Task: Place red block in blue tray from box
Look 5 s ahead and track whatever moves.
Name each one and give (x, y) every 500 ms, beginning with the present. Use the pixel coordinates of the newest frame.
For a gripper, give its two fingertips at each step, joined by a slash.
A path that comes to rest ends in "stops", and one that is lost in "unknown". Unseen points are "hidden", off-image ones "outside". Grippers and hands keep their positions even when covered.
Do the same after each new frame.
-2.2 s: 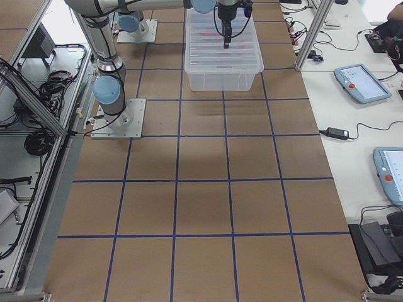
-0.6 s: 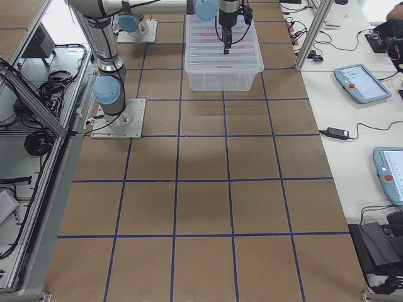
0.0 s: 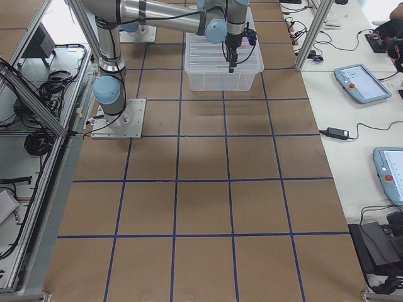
clear plastic box lid: (223, 38) (223, 38) (223, 40) (223, 42) (224, 47) (224, 53) (225, 58) stops
robot's left gripper: outside outside outside outside outside outside/(216, 1) outside/(219, 7) (219, 3)/(221, 11) (221, 6)/(224, 14) (222, 11)/(226, 19) (221, 16)/(225, 24)
robot's right gripper: (229, 60)/(231, 71) (227, 66)/(229, 76) (225, 69)/(228, 79) (226, 74)/(229, 84) (228, 81)/(230, 90) (229, 87)/(231, 97) (230, 93)/(231, 104) (230, 97)/(230, 108) (230, 95)/(231, 106) (233, 60)/(235, 73) (229, 44)/(229, 58)

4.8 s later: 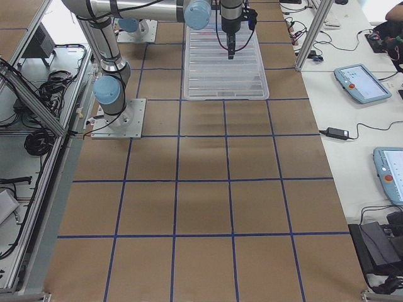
robot's left gripper: (222, 13)/(226, 21) (219, 20)/(224, 27) (217, 27)/(222, 34) (215, 30)/(220, 37) (214, 32)/(218, 39) (216, 35)/(218, 38) (221, 24)/(223, 26) (223, 3)/(224, 6) outside outside (216, 8)/(216, 10)
robot's right gripper: (231, 45)/(232, 60) (227, 45)/(228, 59) (227, 45)/(227, 59) (226, 45)/(226, 59) (226, 46)/(226, 59) (226, 46)/(227, 60) (226, 46)/(227, 60) (226, 48)/(227, 62) (226, 65)/(227, 80) (225, 83)/(227, 99) (224, 98)/(226, 114)

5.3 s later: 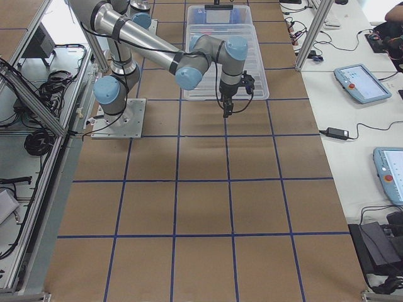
clear plastic box lid: (225, 60) (224, 56) (224, 51) (223, 43) (222, 38) stops
robot's left gripper: (215, 10)/(215, 12) outside/(217, 5) outside outside outside outside outside stops
robot's right gripper: (223, 103)/(225, 118) (222, 101)/(225, 116) (223, 88)/(226, 102) (222, 75)/(226, 87) (225, 68)/(230, 80) (228, 41)/(231, 53) stops

